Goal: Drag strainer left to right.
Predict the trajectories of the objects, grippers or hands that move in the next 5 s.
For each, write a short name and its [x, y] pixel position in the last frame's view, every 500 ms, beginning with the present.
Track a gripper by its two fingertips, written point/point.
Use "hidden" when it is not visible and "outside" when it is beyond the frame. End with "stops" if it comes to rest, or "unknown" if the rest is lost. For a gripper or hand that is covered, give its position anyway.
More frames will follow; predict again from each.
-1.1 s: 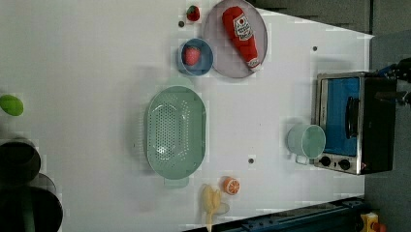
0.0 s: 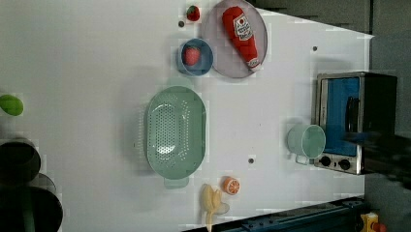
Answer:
green oval strainer: [175, 133] [175, 133] [175, 133] [175, 133] [177, 132] [180, 132] [191, 132] [206, 131] [224, 129] [242, 125] [263, 123]
black two-finger gripper: [342, 137]/[362, 166] [254, 132]/[271, 162] [185, 128]/[200, 159] [175, 125]/[185, 155] [175, 121]/[182, 150] [186, 115]/[190, 145] [201, 114]/[203, 143] [216, 113]/[219, 142] [233, 111]/[236, 139] [250, 107]/[252, 134] [268, 108]/[270, 134]

